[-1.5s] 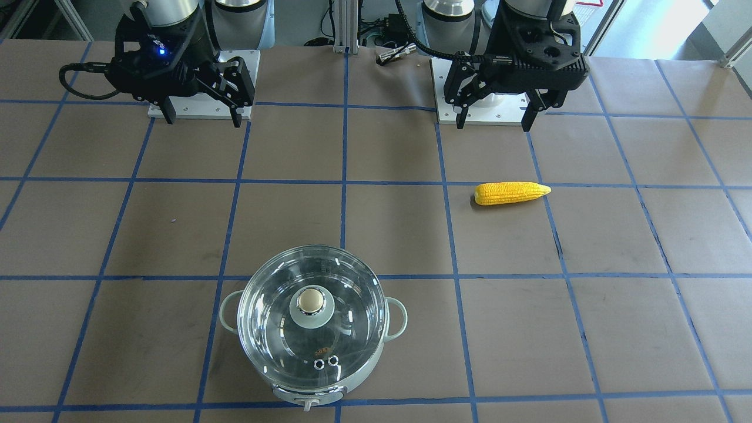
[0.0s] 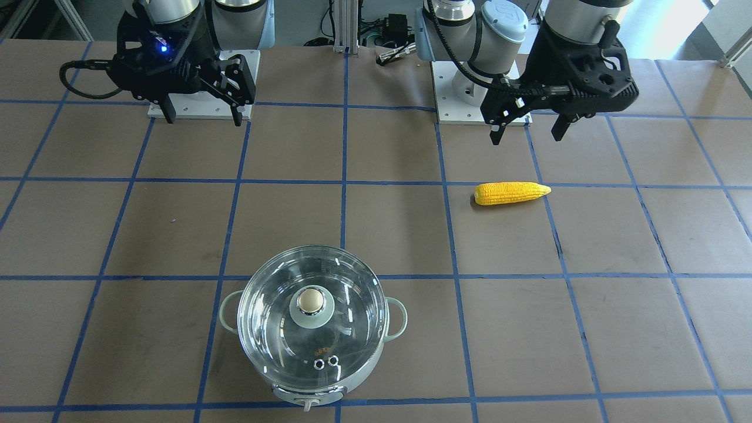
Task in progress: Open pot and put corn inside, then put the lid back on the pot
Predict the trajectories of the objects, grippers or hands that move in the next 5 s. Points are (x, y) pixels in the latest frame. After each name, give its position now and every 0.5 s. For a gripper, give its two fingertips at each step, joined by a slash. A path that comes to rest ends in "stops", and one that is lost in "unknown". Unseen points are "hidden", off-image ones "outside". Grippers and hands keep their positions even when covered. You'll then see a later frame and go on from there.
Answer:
robot's left gripper: (551, 137)/(494, 141) (596, 140)/(555, 161) (578, 141)/(553, 173) (552, 136)/(537, 173) (530, 146)/(522, 183) (529, 155)/(527, 191) (527, 173)/(530, 207) (510, 170)/(517, 204) (498, 166)/(509, 198) (503, 168)/(513, 197) (507, 176)/(513, 191)
robot's right gripper: (237, 129)/(175, 126) (237, 128)/(175, 125) (238, 133)/(175, 131) (247, 219)/(181, 216) (325, 296)/(264, 289) (339, 315)/(282, 311) (334, 311)/(280, 308) (330, 309)/(282, 306) (333, 317)/(284, 314) (329, 319)/(290, 316) (326, 317)/(296, 315)

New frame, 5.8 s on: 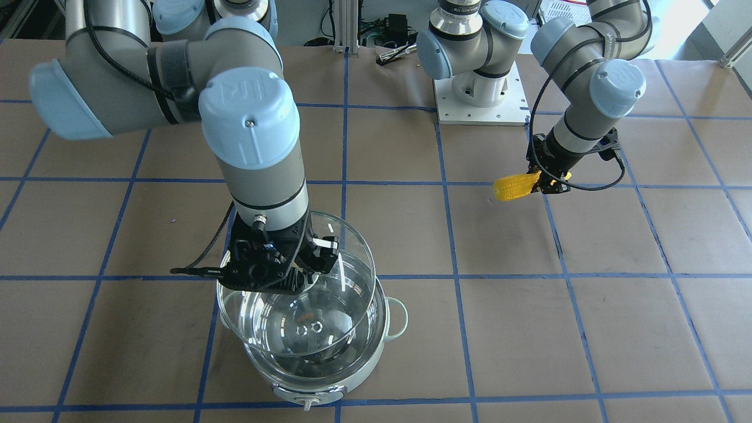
glass pot lid: (297, 283) (238, 215) (182, 150) (184, 149) (185, 148) (185, 146) stops
yellow corn cob: (531, 183) (516, 212) (498, 240) (429, 268) (360, 296) (315, 308) (311, 295) (310, 287) (324, 301) (324, 310) (318, 317)
robot's left gripper: (538, 181)/(543, 193) (539, 202)/(544, 216) (500, 237)/(507, 253) (436, 312)/(442, 332) (356, 327)/(358, 347) (305, 297)/(304, 315) (305, 279)/(304, 296) (313, 285)/(310, 302) (330, 299)/(328, 316) (333, 303)/(331, 322) (334, 295)/(332, 335)
robot's right gripper: (293, 258)/(261, 256) (209, 176)/(175, 175) (193, 144)/(159, 143) (193, 142)/(159, 141) (198, 142)/(164, 141) (197, 142)/(163, 141) stops

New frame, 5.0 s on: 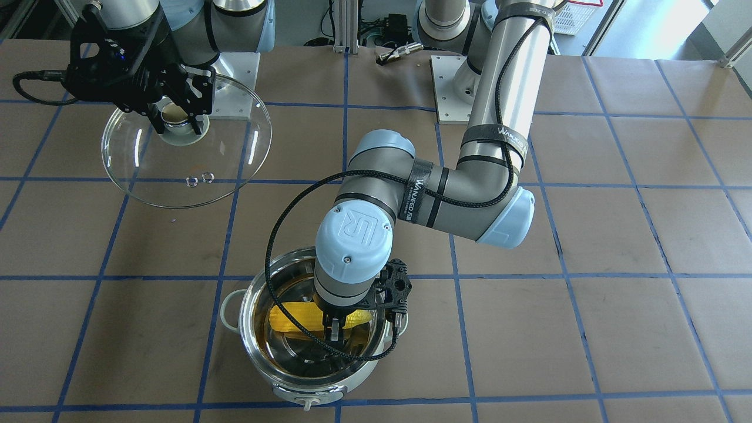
glass pot lid: (187, 141) (186, 141) (186, 141) (185, 141) (185, 141) (184, 151) (184, 167) (233, 226) (285, 288) (312, 318) (312, 317)
robot's left gripper: (334, 296)/(332, 334) (335, 275)/(331, 326) (435, 228)/(439, 283) (544, 187)/(545, 243) (587, 158)/(573, 208) (590, 163)/(566, 208) (597, 168)/(559, 204) (599, 172)/(548, 194) (581, 170)/(528, 183) (561, 159)/(505, 170) (560, 162)/(502, 169)
robot's right gripper: (198, 136)/(164, 135) (197, 137)/(163, 136) (197, 137)/(163, 136) (197, 137)/(163, 136) (197, 137)/(163, 136) (198, 138)/(164, 137) (196, 157)/(161, 155) (242, 249)/(207, 247) (310, 320)/(280, 315) (330, 319)/(300, 315) (332, 317)/(302, 315)

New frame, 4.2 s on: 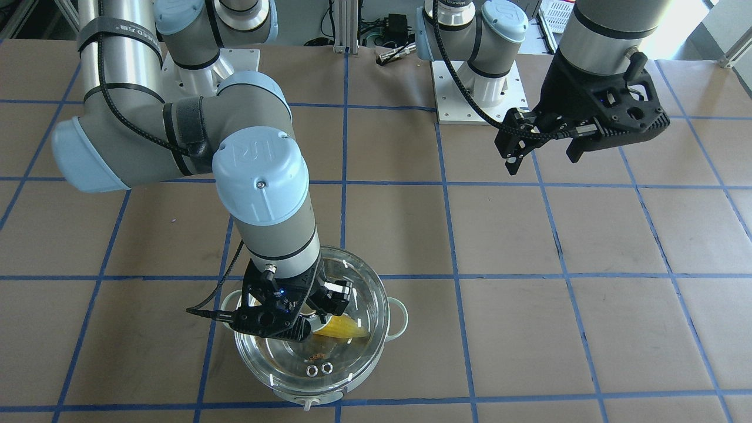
robot's left gripper: (569, 159)/(513, 171) (560, 160)/(503, 170) (558, 165)/(500, 172) (544, 168)/(486, 171) (549, 181)/(490, 185) (548, 186)/(490, 190) stops
robot's right gripper: (322, 323)/(292, 318) (334, 317)/(304, 313) (328, 319)/(298, 316) (327, 318)/(297, 316) (328, 318)/(299, 315) (328, 318)/(298, 315) (327, 315)/(297, 312) (326, 315)/(297, 312) (335, 311)/(281, 305) (308, 244)/(248, 240) (247, 164)/(188, 157)

